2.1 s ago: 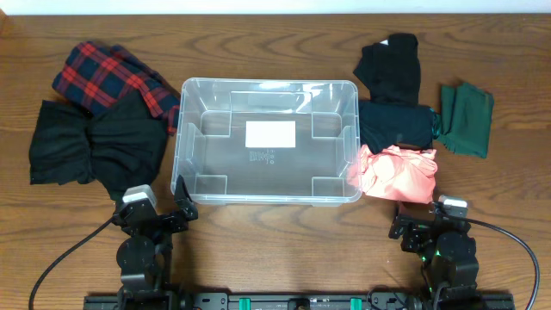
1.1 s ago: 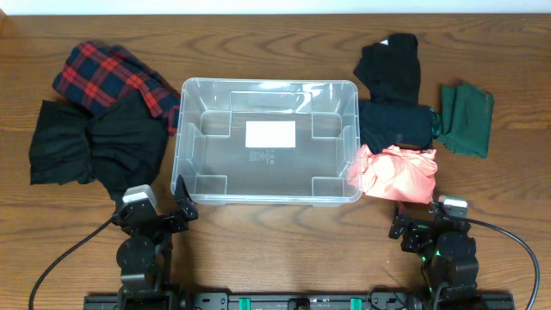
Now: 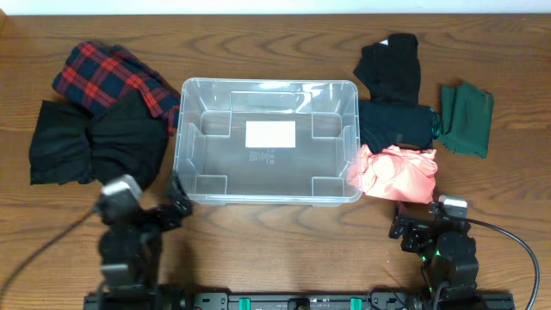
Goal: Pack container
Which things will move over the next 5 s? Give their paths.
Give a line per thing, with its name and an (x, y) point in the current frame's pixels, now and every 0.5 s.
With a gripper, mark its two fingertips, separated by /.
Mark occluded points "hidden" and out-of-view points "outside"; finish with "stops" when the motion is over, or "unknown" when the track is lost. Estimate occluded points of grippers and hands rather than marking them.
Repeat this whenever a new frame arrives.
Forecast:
large black bundled garment: (102, 145) (102, 145) (102, 145) (102, 145) (102, 145) (102, 145) (103, 144) (103, 144) (107, 142) (103, 144) (79, 156)
robot's left gripper: (131, 187)/(173, 172) (76, 121)/(129, 99) (26, 176)/(54, 137) (43, 190)/(59, 152) (69, 179)/(80, 145) (42, 194)/(52, 160) (41, 175)/(58, 147) (32, 185)/(50, 157) (43, 161)/(54, 138) (75, 154)/(75, 153) (28, 125)/(29, 124)

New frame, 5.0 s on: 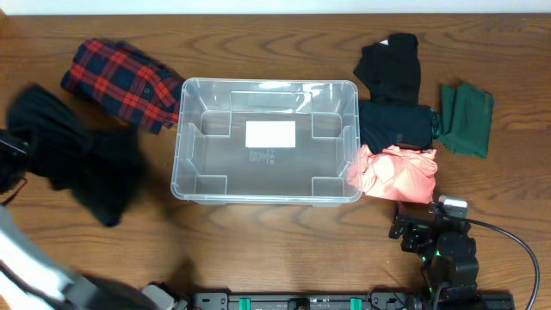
large black bundled garment: (79, 156) (100, 130) (145, 115) (241, 130) (265, 144) (289, 158) (288, 181) (276, 193) (280, 190) (289, 184) (277, 170)
clear plastic bin: (267, 140) (267, 140) (267, 140) (268, 142) (272, 151) (277, 160) (278, 178) (275, 184) (279, 180) (286, 174) (281, 162)
robot's left gripper: (28, 125)/(29, 124) (61, 113)/(62, 112) (126, 91)/(127, 90) (231, 89)/(232, 88) (299, 85)/(300, 85) (277, 119)/(278, 119) (237, 164)/(239, 163) (195, 188)/(235, 184) (227, 169)/(232, 169) (241, 179)/(247, 178) (240, 155)/(245, 153)

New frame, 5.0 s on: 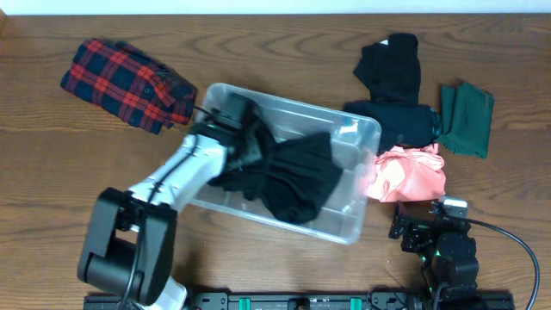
large black bundled garment: (277, 170) (260, 161) (257, 159) (258, 159) (260, 144) (262, 134) stops
red and navy plaid garment: (128, 85) (128, 85) (128, 85) (128, 85) (127, 85) (127, 85) (127, 85) (127, 85) (126, 85) (129, 82) (139, 79)
clear plastic bin: (281, 162) (264, 152) (264, 152) (263, 152) (266, 137) (269, 127) stops
robot's left gripper: (240, 155)/(245, 153) (226, 144)/(237, 141) (181, 126)/(208, 126) (167, 137)/(188, 137) (181, 139)/(185, 139) (171, 127)/(191, 126) (94, 101)/(128, 84) (69, 111)/(80, 85) (96, 112)/(97, 84) (122, 95)/(123, 78) (124, 92)/(125, 91)

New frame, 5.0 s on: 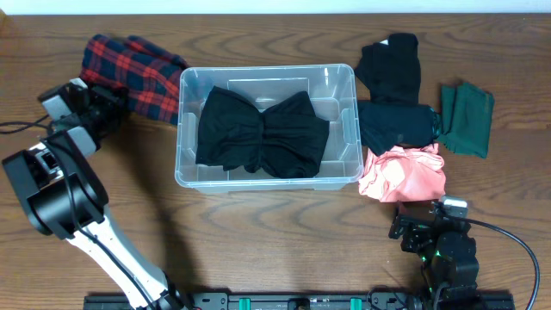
large black bundled garment: (262, 134) (262, 134) (262, 134) (261, 133) (260, 132) (258, 130) (258, 130) (257, 116) (256, 117) (256, 119) (258, 122)
red and navy plaid garment: (135, 77) (186, 93) (238, 109) (259, 120) (255, 128) (251, 134) (248, 134) (246, 110) (243, 109) (243, 111) (244, 115)
clear plastic bin: (269, 127) (269, 127) (269, 127) (268, 125) (266, 123) (265, 121) (265, 121) (264, 108) (262, 109) (262, 111) (263, 116)
robot's left gripper: (125, 91)/(125, 90) (97, 52)/(98, 51) (192, 70)/(193, 70) (243, 114)/(245, 114) (228, 109)/(229, 109) (211, 104)/(234, 104) (247, 129)/(259, 132) (258, 135)/(268, 138) (238, 112)/(251, 115) (248, 151)/(260, 154) (252, 156)/(263, 158)

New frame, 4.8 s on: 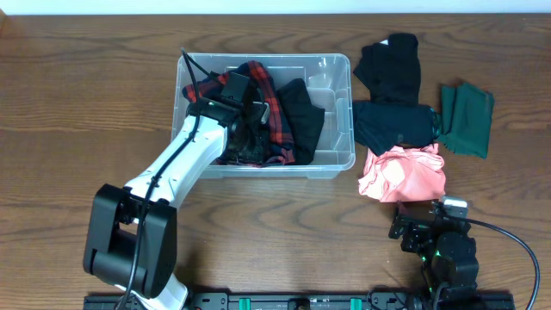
large black bundled garment: (257, 121) (259, 124) (259, 125) (260, 132) (260, 137) stops
red and navy plaid garment: (243, 115) (245, 116) (244, 118) (244, 126) (245, 133) (245, 138) stops
clear plastic bin: (263, 115) (264, 118) (264, 119) (265, 126) (265, 130) stops
robot's left gripper: (253, 155)/(264, 157) (241, 118)/(261, 123) (211, 113)/(230, 115) (210, 129)/(229, 130) (237, 107)/(258, 111) (247, 133)/(267, 138) (241, 123)/(265, 130) (244, 170)/(266, 174) (241, 167)/(264, 173) (231, 118)/(259, 125) (226, 116)/(250, 121)

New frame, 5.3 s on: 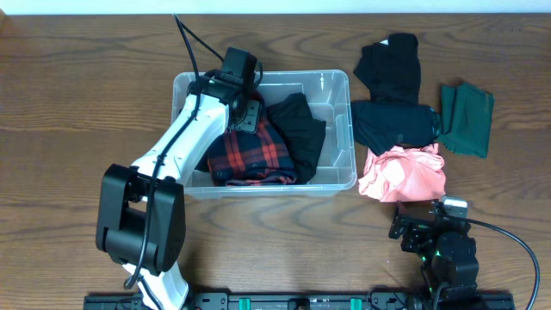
red and navy plaid garment: (244, 139) (242, 143) (239, 145) (236, 145) stops
clear plastic bin: (263, 133) (261, 139) (259, 141) stops
robot's left gripper: (226, 117)/(250, 122) (201, 110)/(229, 114) (194, 137)/(220, 137) (180, 115)/(211, 113) (138, 124)/(173, 117) (84, 148)/(130, 128) stops
robot's right gripper: (399, 202)/(442, 209) (399, 202)/(442, 209) (399, 202)/(442, 209) (399, 202)/(443, 209) (399, 202)/(442, 209) (399, 202)/(442, 209) (391, 181)/(428, 184) (377, 159)/(415, 161) (384, 101)/(426, 108) (496, 97)/(525, 125) (482, 122)/(506, 147)

